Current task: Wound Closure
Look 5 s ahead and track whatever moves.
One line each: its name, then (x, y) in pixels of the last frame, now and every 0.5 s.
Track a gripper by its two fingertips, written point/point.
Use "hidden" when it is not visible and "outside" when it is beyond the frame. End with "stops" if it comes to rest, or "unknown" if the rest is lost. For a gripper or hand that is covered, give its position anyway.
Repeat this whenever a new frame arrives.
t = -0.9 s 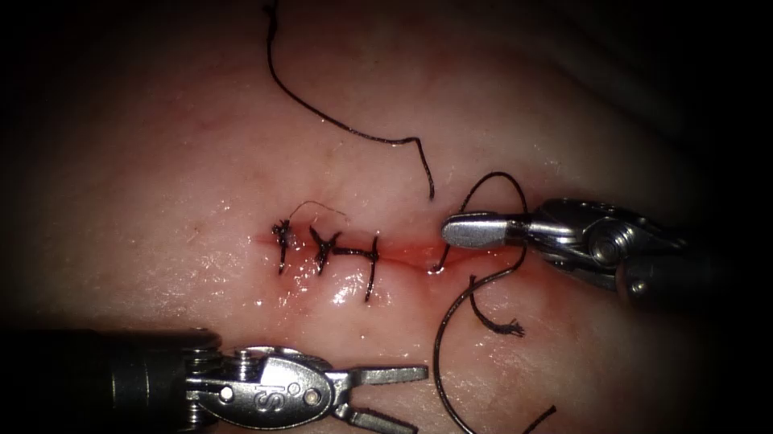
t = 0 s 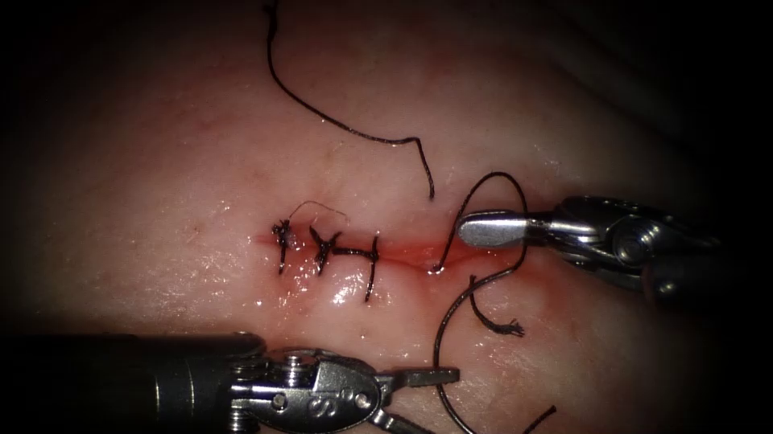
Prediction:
curved suture needle: (460, 345) (461, 344) (463, 345) (448, 353) (449, 321) (434, 295) (395, 251) (388, 236) (390, 244) (389, 254) (400, 262)
black suture thread: (403, 153) (403, 153) (405, 154) (379, 154) (378, 146) (368, 139) (360, 130) (365, 127) (365, 127) (368, 128) (372, 128)
left gripper: (459, 375)/(443, 432) (460, 379)/(443, 432) (481, 392)/(459, 432) (471, 412)/(461, 429) (473, 387)/(464, 406) (463, 365)/(449, 389) (429, 323)/(418, 350) (423, 317)/(414, 346) (420, 338)/(409, 365) (413, 353)/(402, 379) (420, 354)/(409, 379)
right gripper: (459, 230)/(460, 224) (466, 244)/(467, 237) (469, 250)/(470, 244) (479, 262)/(481, 257) (479, 262)/(481, 257) (483, 271)/(484, 265) (483, 265)/(484, 259) (477, 256)/(479, 250) (470, 240)/(465, 206) (443, 235)/(440, 206) (415, 234)/(413, 206)

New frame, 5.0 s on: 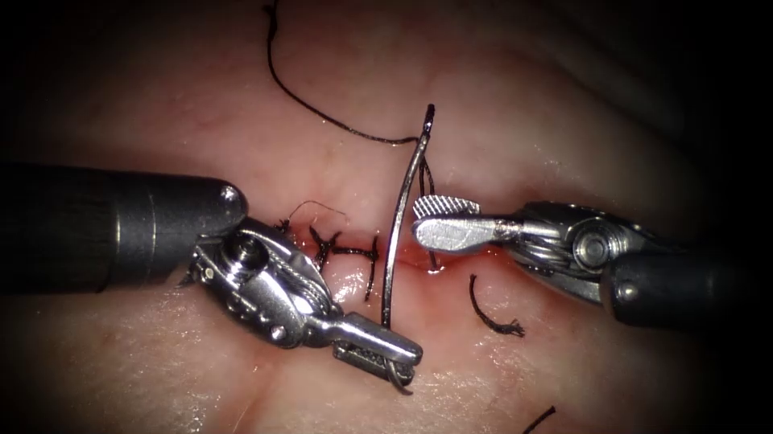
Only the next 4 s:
curved suture needle: (400, 262) (403, 265) (411, 270) (419, 272) (451, 282) (505, 298) (547, 298) (558, 293) (555, 294)
black suture thread: (372, 128) (373, 129) (376, 129) (377, 129) (385, 131) (402, 136) (419, 140) (425, 143) (425, 146)
left gripper: (420, 354)/(409, 379) (424, 359)/(413, 383) (431, 355)/(418, 392) (433, 312)/(404, 413) (416, 278)/(392, 421) (405, 260)/(397, 395) (413, 268)/(412, 326) (416, 267)/(416, 281) (419, 259)/(419, 270)
right gripper: (415, 234)/(413, 206) (384, 230)/(385, 201) (374, 230)/(376, 206) (378, 230)/(378, 217) (405, 238)/(404, 228) (459, 252)/(455, 240) (505, 247)/(501, 233) (519, 237)/(519, 220) (519, 231)/(521, 213)

